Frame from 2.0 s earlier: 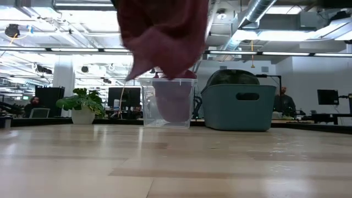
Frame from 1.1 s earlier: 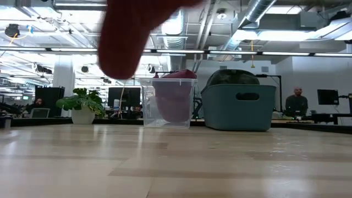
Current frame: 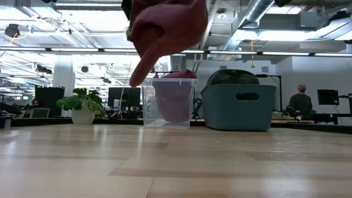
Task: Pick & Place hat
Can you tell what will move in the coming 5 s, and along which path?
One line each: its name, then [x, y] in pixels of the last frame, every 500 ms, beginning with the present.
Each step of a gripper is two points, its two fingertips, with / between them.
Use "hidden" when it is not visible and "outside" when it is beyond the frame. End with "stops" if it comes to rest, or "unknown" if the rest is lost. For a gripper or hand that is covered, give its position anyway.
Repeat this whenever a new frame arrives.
maroon baseball cap: [168, 29] [153, 23] [209, 60] [222, 62] [208, 43] [193, 23] [182, 49] [172, 87] stops
robot's left gripper: outside outside [155, 7]/[159, 6] outside [146, 5]/[148, 5] outside [137, 39]/[138, 36] [136, 43]/[137, 41] [141, 48]/[142, 46] [154, 66]/[156, 65] [145, 73]/[148, 72]
robot's right gripper: outside outside outside [224, 1]/[224, 1] outside outside [185, 32]/[185, 32] [183, 64]/[183, 64] [183, 70]/[183, 70] [181, 69]/[181, 67] [188, 54]/[189, 52]

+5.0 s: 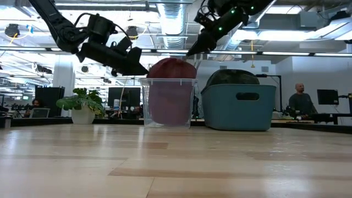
robot's left gripper: [145, 73]/[148, 72] [156, 66]/[157, 64] [153, 66]/[155, 65] [152, 33]/[153, 31] [151, 27]/[151, 24] [150, 32]/[150, 29] [152, 44]/[153, 42] [163, 59]/[165, 57] [158, 77]/[160, 76] [154, 45]/[155, 43] [129, 2]/outside
robot's right gripper: [188, 54]/[189, 52] [216, 27]/[212, 31] [224, 45]/[221, 49] [210, 46]/[209, 47] [188, 65]/[188, 64] [173, 79]/[173, 79] [175, 74]/[175, 74] [188, 27]/[188, 27] outside [263, 9]/[263, 9] [275, 26]/[275, 26]

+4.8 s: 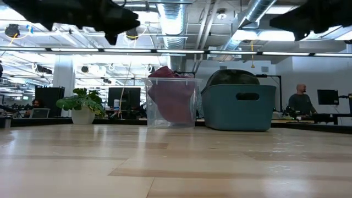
robot's left gripper: [140, 24]/[138, 19] outside [137, 27]/[135, 21] [119, 39]/[116, 34] [110, 32]/[106, 27] [107, 26]/[101, 20] outside outside outside [83, 15]/[73, 8] [73, 4]/outside
robot's right gripper: [271, 23]/[271, 23] [279, 29]/[279, 29] [277, 30]/[277, 30] [285, 42]/[284, 42] [292, 44]/[292, 44] [291, 44]/[291, 44] [302, 33]/[302, 33] [314, 35]/[314, 36] [317, 34]/[317, 35] stops

